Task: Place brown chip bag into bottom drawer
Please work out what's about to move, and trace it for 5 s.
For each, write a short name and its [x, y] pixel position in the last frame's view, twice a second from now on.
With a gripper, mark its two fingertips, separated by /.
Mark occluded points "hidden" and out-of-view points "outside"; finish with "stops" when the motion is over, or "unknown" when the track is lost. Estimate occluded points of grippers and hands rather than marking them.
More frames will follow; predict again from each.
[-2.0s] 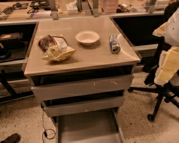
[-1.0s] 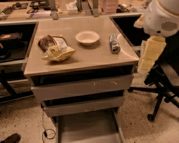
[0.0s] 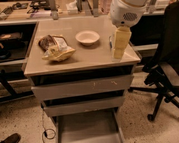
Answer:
robot gripper: [116, 61]/[109, 17] [103, 57]/[96, 16] [91, 53]/[83, 14] [79, 51]/[73, 13] [77, 51]/[71, 14] [65, 54]/[59, 18] [56, 54]/[51, 20] [57, 57]/[53, 25] [59, 60]/[55, 30] [58, 62]/[56, 34] [57, 62]/[56, 39]

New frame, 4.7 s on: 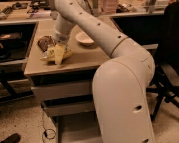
brown chip bag: [54, 49] [54, 49] [53, 48] [52, 47] [52, 47] [51, 47] [51, 48] [51, 52] [54, 61] [56, 68] [57, 69]
robot gripper: [58, 63]/[56, 35] [57, 62]/[56, 41] [56, 59]/[56, 47] [55, 57]/[55, 52] [55, 56]/[55, 52] [55, 55]/[55, 51] [55, 55]/[55, 52] [55, 59]/[55, 55] [56, 68]/[56, 64] [57, 75]/[57, 71] [58, 78]/[58, 74]

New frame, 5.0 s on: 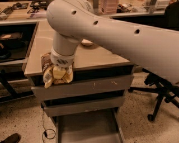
brown chip bag: [57, 69] [58, 83] [58, 101] [60, 117] [68, 123] [73, 125] [75, 128] [75, 130] [76, 131] [77, 132] [80, 132]
robot gripper: [58, 78]/[58, 74] [58, 94]/[59, 91] [59, 107]/[59, 103] [62, 115]/[62, 111] [69, 121]/[70, 117] [75, 123]/[75, 120] [77, 126]/[77, 123] [77, 128]/[77, 125] [78, 130]/[78, 127] [79, 131]/[79, 128] [81, 131]/[81, 128]

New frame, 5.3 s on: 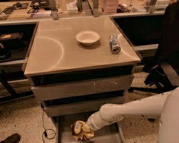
brown chip bag: [82, 131] [84, 129] [84, 129] [84, 128] [84, 126] [84, 123] [84, 123] [83, 125] [83, 126] [83, 126] [81, 130]
robot gripper: [83, 130]/[83, 127] [85, 129]/[85, 126] [85, 128]/[85, 126] [85, 128]/[85, 125] [85, 125]/[85, 122] [85, 123]/[85, 120] [84, 123]/[84, 120] [84, 124]/[84, 122] [83, 126]/[83, 123] [83, 126]/[83, 123] [79, 129]/[81, 123]

